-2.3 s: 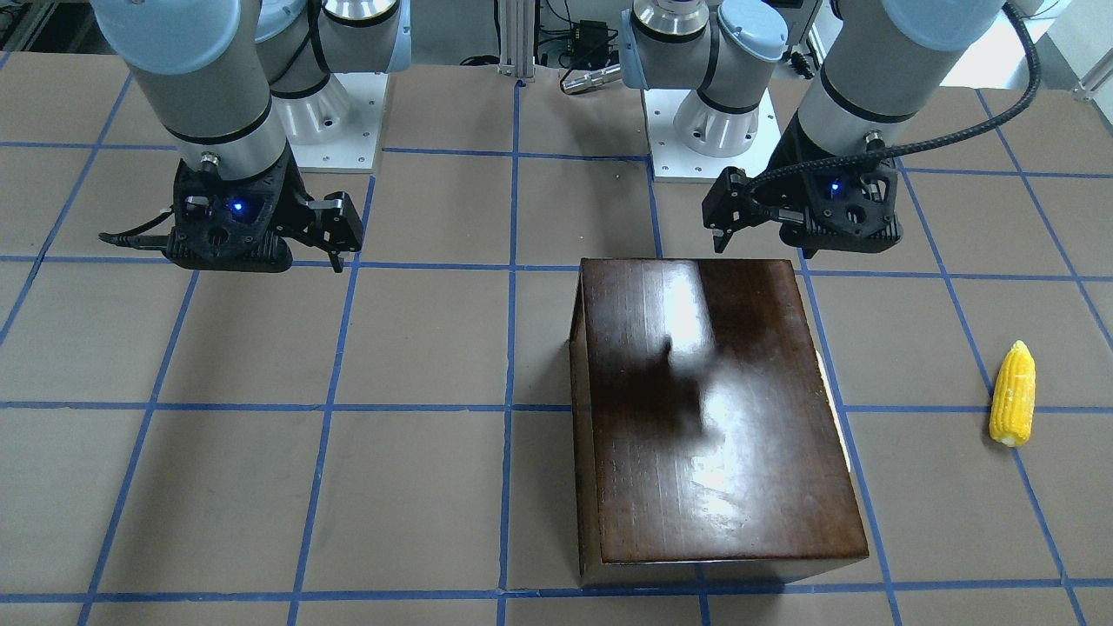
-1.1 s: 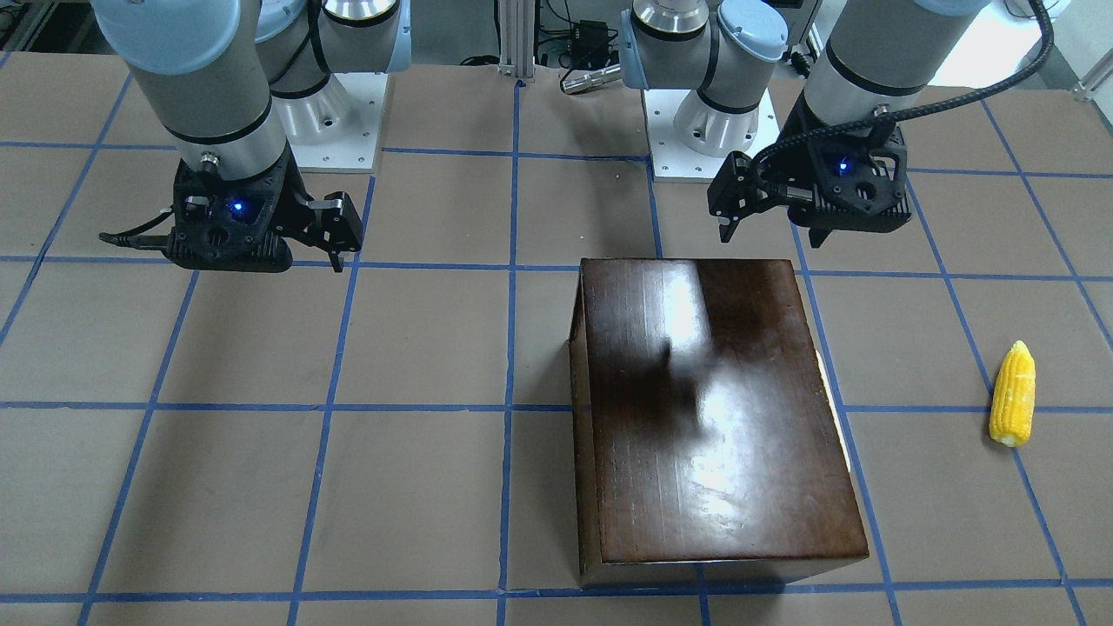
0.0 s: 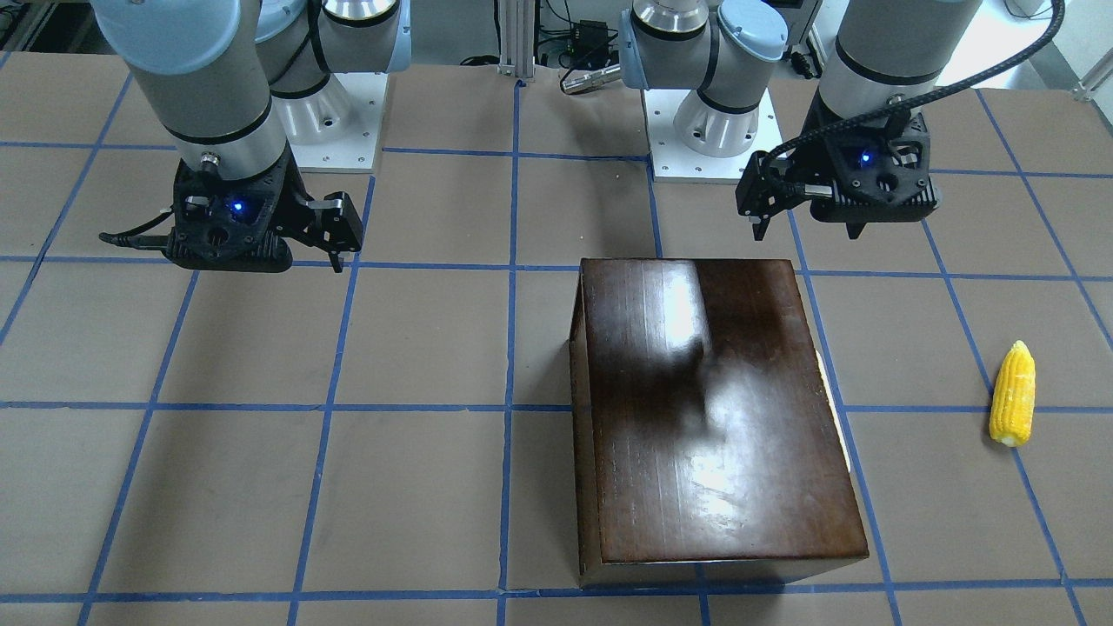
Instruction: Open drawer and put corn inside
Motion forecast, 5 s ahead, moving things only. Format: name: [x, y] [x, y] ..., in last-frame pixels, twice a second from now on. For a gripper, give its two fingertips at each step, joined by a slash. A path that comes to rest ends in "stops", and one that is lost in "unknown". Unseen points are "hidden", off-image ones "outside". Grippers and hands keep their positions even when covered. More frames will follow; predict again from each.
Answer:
robot's left gripper: [844, 234]/[758, 235] [835, 235]/[750, 234] [822, 236]/[738, 233] [814, 237]/[730, 228] [864, 240]/[781, 238] [941, 260]/[863, 261] [975, 301]/[903, 288] [945, 349]/[883, 329] [914, 375]/[860, 356] [891, 390]/[843, 374] [880, 395]/[834, 383]

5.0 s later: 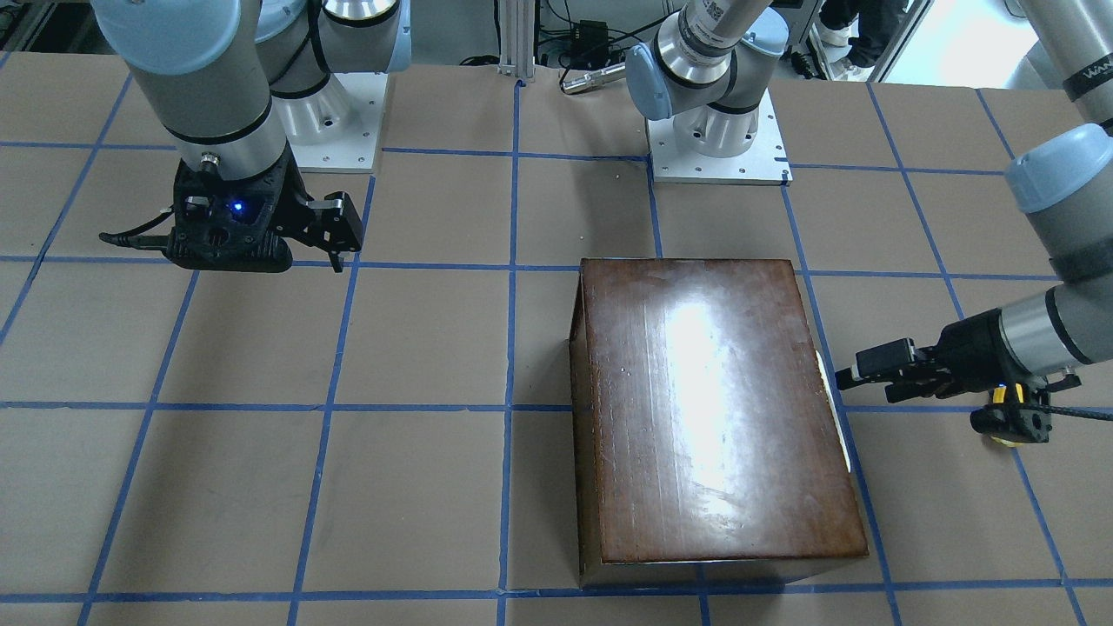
wooden drawer with white handle: [791, 414] [791, 414] [791, 414] [791, 414] [792, 414] [794, 414] [795, 414] [798, 414] [805, 414] [812, 414] [820, 414]
robot's left gripper: [880, 395]/[835, 382] [869, 400]/[825, 388] [861, 402]/[819, 390] [855, 405]/[814, 394] [850, 411]/[810, 401] [850, 416]/[810, 405] [861, 424]/[819, 413] [870, 424]/[827, 413] [876, 424]/[833, 413] [885, 425]/[841, 412] [894, 428]/[848, 416]

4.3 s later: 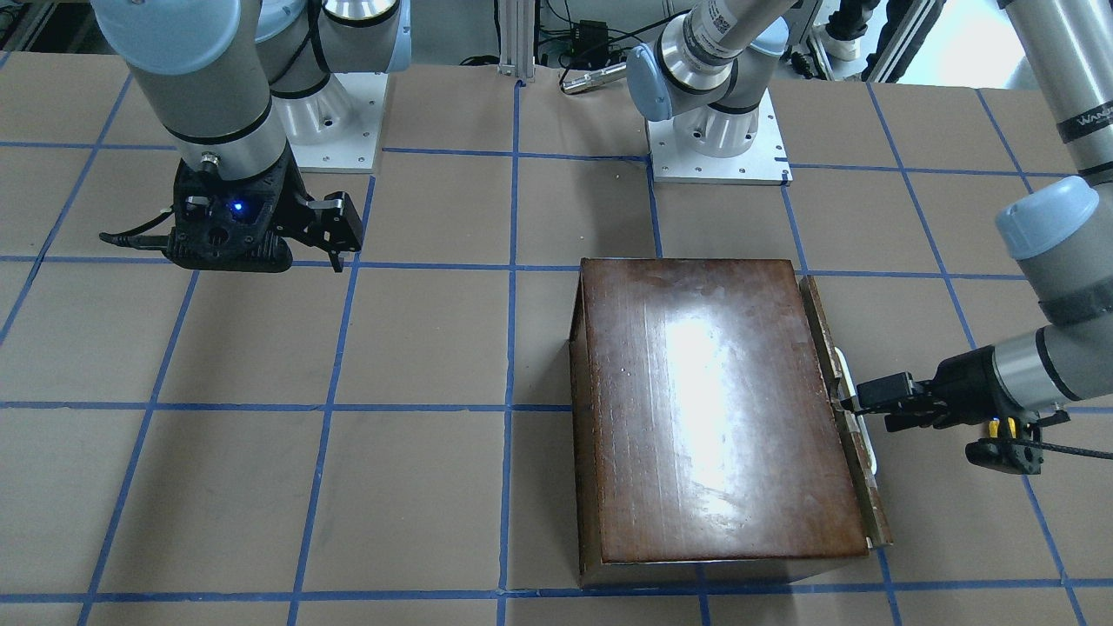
wooden drawer with white handle: [809, 414] [816, 414] [824, 414] [832, 414] [844, 414] [857, 414] [869, 414] [875, 414] [882, 414] stops
robot's left gripper: [882, 424]/[838, 412] [890, 427]/[845, 414] [896, 429]/[849, 417] [912, 429]/[866, 417] [924, 428]/[879, 417] [942, 426]/[896, 415] [952, 422]/[906, 413] [956, 420]/[910, 411] [965, 416]/[917, 408] [973, 413]/[924, 405] [993, 409]/[941, 402]

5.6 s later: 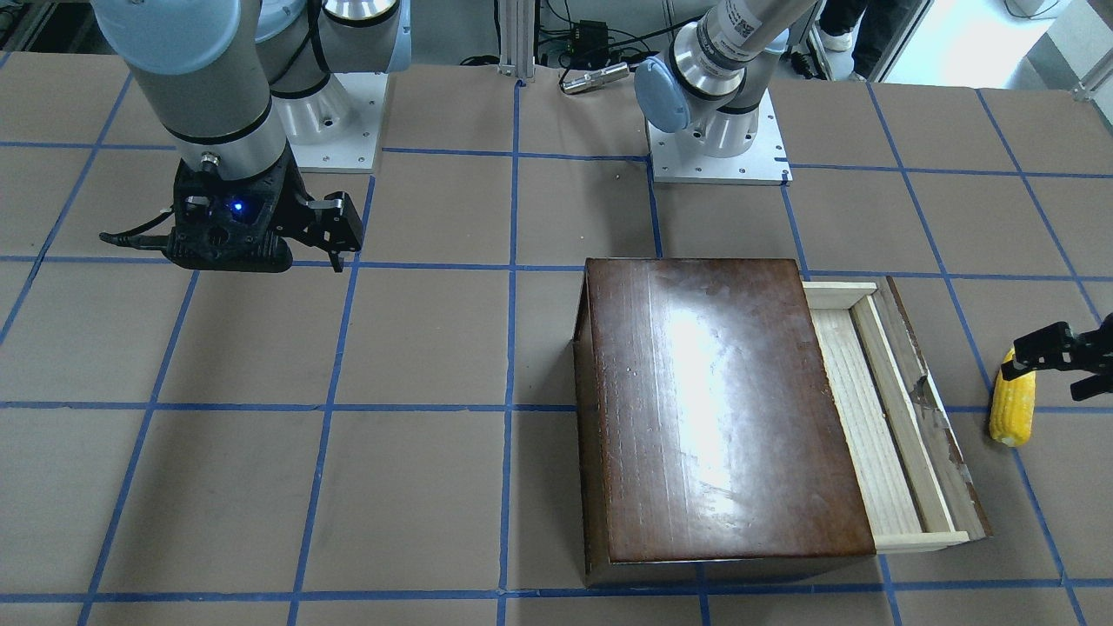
yellow corn cob: [1012, 393] [1012, 393] [1012, 393] [1012, 393] [1012, 393] [1039, 391] [1070, 388] [1075, 380] [1041, 364] [970, 369] [910, 382]
robot's left gripper: [1066, 394]/[1003, 376] [1084, 402]/[1019, 370] [1073, 409]/[1011, 375] [1055, 408]/[999, 373] [1039, 409]/[987, 376] [1030, 404]/[1007, 391] [1072, 403]/[1054, 395] [1103, 368]/[1082, 361] [1055, 358]/[1032, 353] [947, 375]/[928, 373] [905, 382]/[887, 381]

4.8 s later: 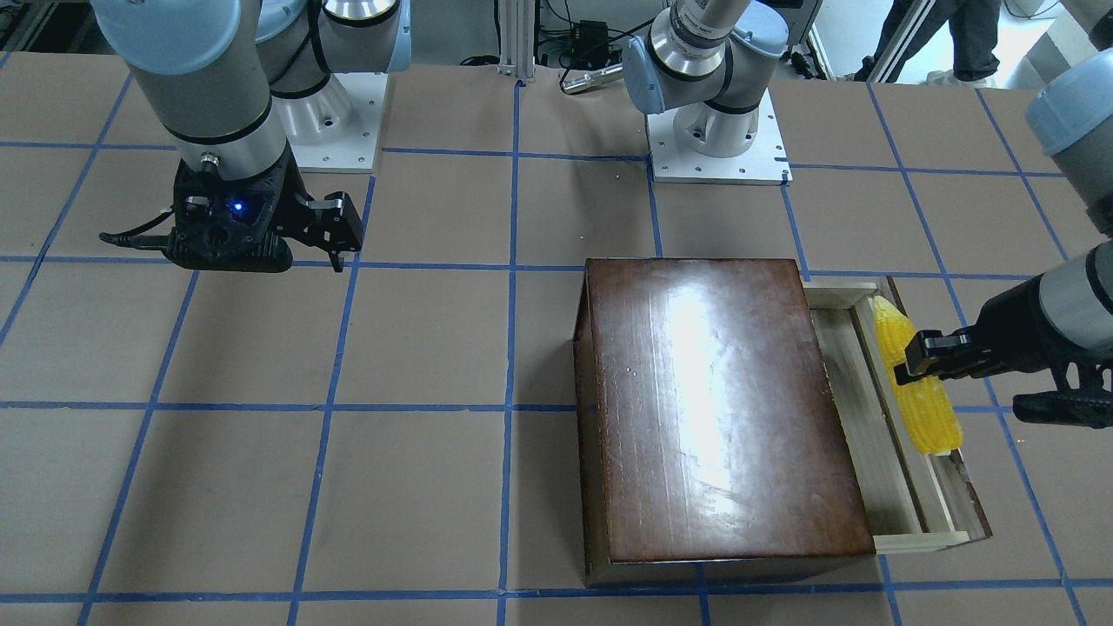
yellow corn cob: [916, 377] [900, 390] [883, 403] [869, 407] stops
robot's left gripper: [914, 378]/[897, 377] [891, 398]/[874, 397] [874, 409]/[857, 407] [889, 410]/[845, 405] [921, 403]/[857, 396] [952, 371]/[879, 369] [915, 318]/[828, 315] [828, 276]/[742, 273] [803, 269]/[719, 263] [795, 278]/[712, 272] [795, 284]/[712, 278]

